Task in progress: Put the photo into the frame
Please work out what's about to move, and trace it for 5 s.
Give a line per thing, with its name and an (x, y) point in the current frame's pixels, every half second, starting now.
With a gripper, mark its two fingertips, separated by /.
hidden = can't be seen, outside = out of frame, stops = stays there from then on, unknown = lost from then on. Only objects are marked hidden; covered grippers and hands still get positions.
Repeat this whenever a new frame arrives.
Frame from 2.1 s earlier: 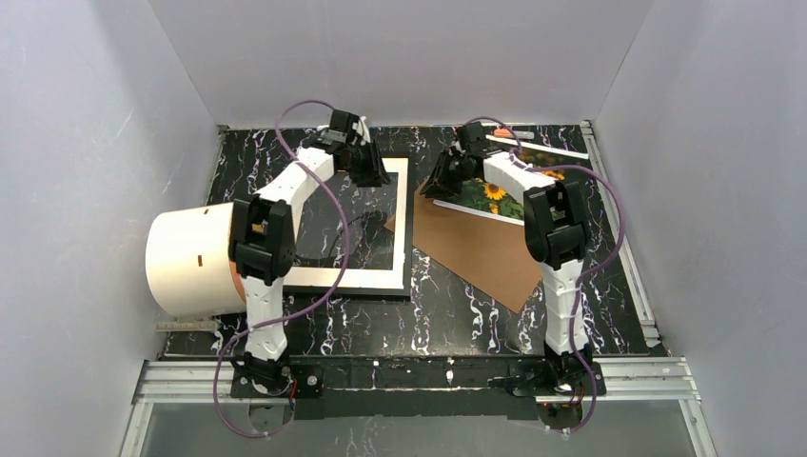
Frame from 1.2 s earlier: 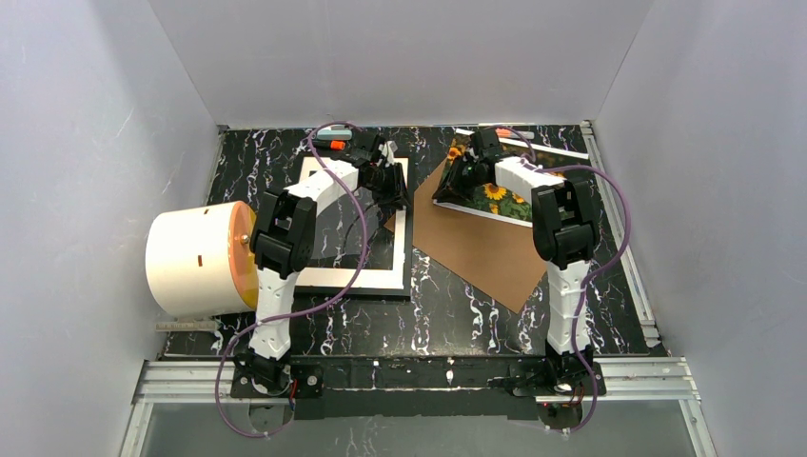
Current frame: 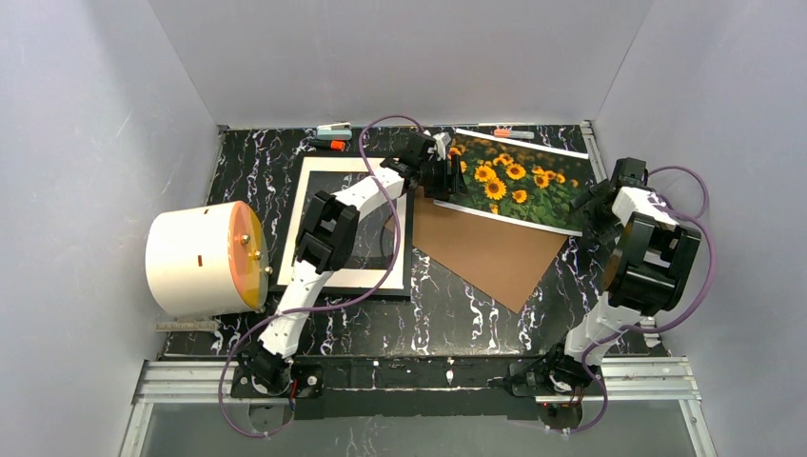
sunflower photo: (514, 181) (514, 179) (511, 175) (512, 172) (522, 174) (532, 183) (536, 192) (532, 204) (527, 200) (488, 147) (433, 69)
robot's left gripper: (450, 196)/(468, 193) (451, 192)/(469, 193) (450, 192)/(469, 196) (450, 192)/(469, 198) (445, 185)/(470, 194) (510, 199)/(525, 232) (513, 203)/(525, 232) (525, 224)/(527, 227) (524, 208)/(525, 209) (473, 161)/(474, 162) (404, 73)/(406, 74)
robot's right gripper: (573, 214)/(590, 239) (565, 212)/(580, 236) (557, 196)/(569, 213) (556, 194)/(558, 196) (567, 190)/(567, 190) (581, 182)/(581, 182) (579, 190)/(579, 190) (580, 181)/(580, 181) (567, 147)/(581, 177) (573, 67)/(585, 92) (529, 94)/(538, 107)

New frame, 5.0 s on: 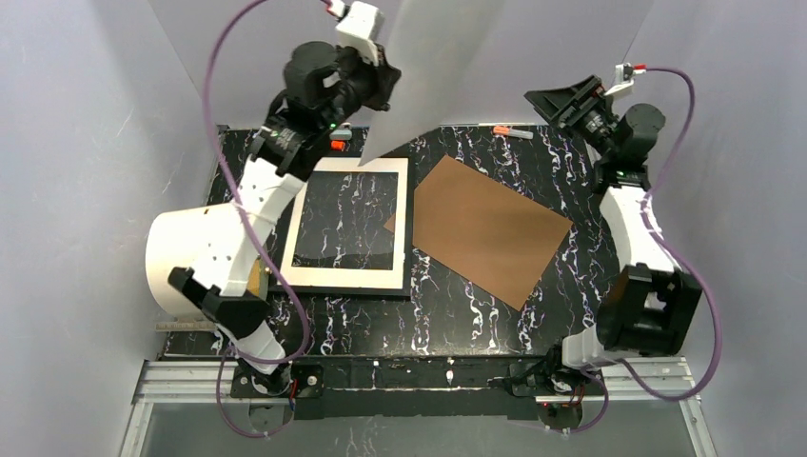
sunflower photo: (429, 63) (411, 73) (399, 70) (383, 76) (383, 112) (376, 114) (378, 97) (396, 107) (388, 128) (373, 190) (366, 212)
robot's left gripper: (400, 71)/(402, 71) (394, 79)/(396, 80) (374, 71)/(376, 72) (363, 92)/(365, 93) (373, 100)/(375, 100) (363, 101)/(365, 101) (356, 104)/(357, 104) (376, 109)/(377, 109) (355, 115)/(357, 115) (283, 167)/(325, 162) (260, 169)/(304, 161)
robot's right gripper: (527, 93)/(535, 105) (465, 59)/(471, 55) (451, 71)/(450, 68) (439, 83)/(443, 86) (412, 97)/(410, 103) (433, 91)/(419, 103) (445, 89)/(433, 100) (430, 104)/(417, 113) (427, 119)/(426, 120) (408, 169)/(408, 169) (396, 194)/(396, 194)

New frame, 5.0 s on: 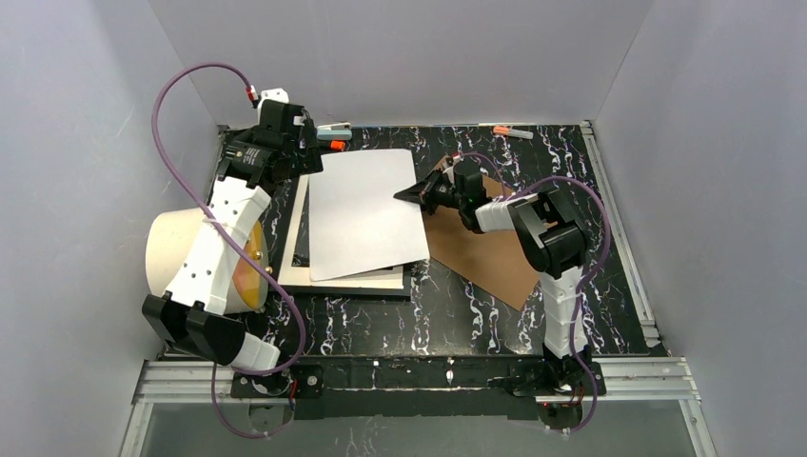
sunflower photo: (366, 213) (359, 216) (352, 218) (347, 219) stops
robot's left gripper: (262, 170)/(306, 161) (275, 174)/(318, 167) (277, 174)/(320, 167) (280, 175)/(322, 169) (282, 174)/(324, 167) (288, 183)/(329, 177) (293, 192)/(333, 186) (304, 209)/(340, 204) (316, 234)/(338, 231) (313, 245)/(336, 242) (309, 236)/(343, 232)
robot's right gripper: (396, 195)/(396, 195) (388, 211)/(388, 211) (382, 209)/(382, 209) (377, 214)/(377, 214) (381, 221)/(381, 221) (377, 216)/(383, 224) (372, 210)/(393, 228) (393, 212)/(402, 218) (380, 231)/(390, 235) (383, 232)/(394, 236) (452, 166)/(472, 175)

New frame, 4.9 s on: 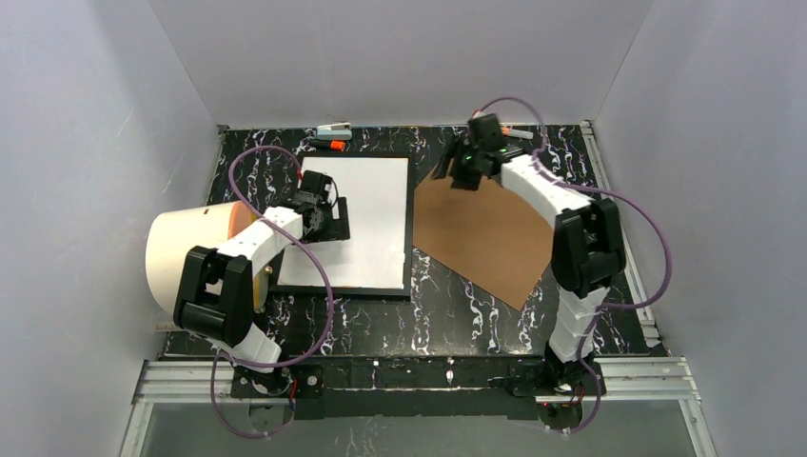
brown backing board: (480, 230) (480, 230) (485, 239) (493, 255) (505, 258) (518, 257) (530, 256) (528, 256) (519, 251) (508, 244) (498, 239)
robot's left gripper: (308, 240)/(341, 237) (355, 204)/(385, 203) (424, 261)/(451, 271) (430, 266)/(458, 272) (445, 262)/(472, 268) (460, 251)/(486, 256) (433, 236)/(462, 240) (435, 236)/(465, 236) (451, 234)/(480, 228) (452, 200)/(478, 194) (438, 206)/(470, 207)
robot's right gripper: (432, 179)/(451, 186) (501, 180)/(524, 187) (513, 197)/(535, 206) (528, 230)/(551, 243) (528, 255)/(548, 272) (525, 254)/(544, 273) (561, 219)/(590, 238) (563, 224)/(592, 240) (553, 217)/(577, 237) (543, 223)/(562, 245) (546, 233)/(566, 259)

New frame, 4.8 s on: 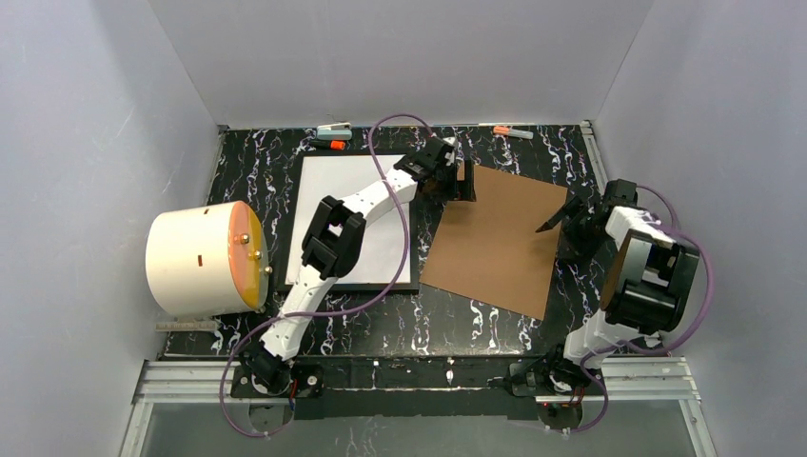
robot's left gripper: (444, 201)/(474, 200) (426, 224)/(455, 224) (432, 240)/(453, 238) (460, 248)/(471, 246) (430, 244)/(454, 243) (429, 249)/(450, 249) (431, 253)/(445, 252) (430, 248)/(444, 247) (427, 247)/(441, 247) (428, 244)/(442, 244) (420, 241)/(434, 241)
robot's right gripper: (539, 231)/(558, 256) (539, 262)/(559, 287) (529, 264)/(544, 288) (527, 255)/(539, 277) (544, 261)/(563, 286) (537, 270)/(555, 296) (530, 271)/(546, 297) (529, 269)/(544, 294) (526, 269)/(540, 294) (526, 269)/(540, 293) (520, 268)/(532, 292)

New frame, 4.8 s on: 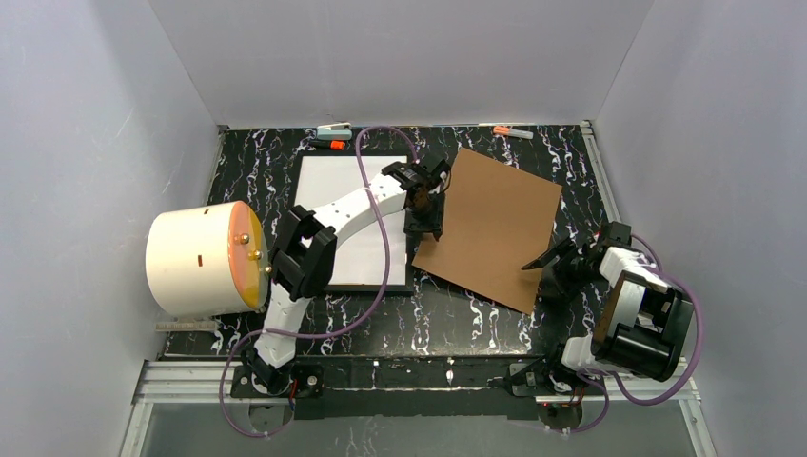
brown backing board: (490, 230) (470, 234) (465, 235) (468, 234) (474, 231) (488, 223) (493, 217) (491, 214) (490, 212) (490, 176) (493, 142)
robot's left gripper: (425, 240)/(439, 240) (405, 250)/(426, 250) (388, 250)/(419, 248) (389, 265)/(421, 262) (397, 258)/(413, 253) (414, 227)/(431, 219) (419, 225)/(431, 220) (432, 253)/(436, 252) (431, 244)/(435, 243) (431, 204)/(432, 203) (436, 154)/(437, 153)
robot's right gripper: (523, 268)/(536, 293) (511, 268)/(523, 293) (502, 272)/(512, 297) (501, 272)/(512, 297) (502, 272)/(512, 297) (503, 273)/(513, 297) (503, 273)/(513, 297) (501, 274)/(511, 297) (501, 274)/(511, 297) (511, 233)/(523, 260) (527, 177)/(525, 205)

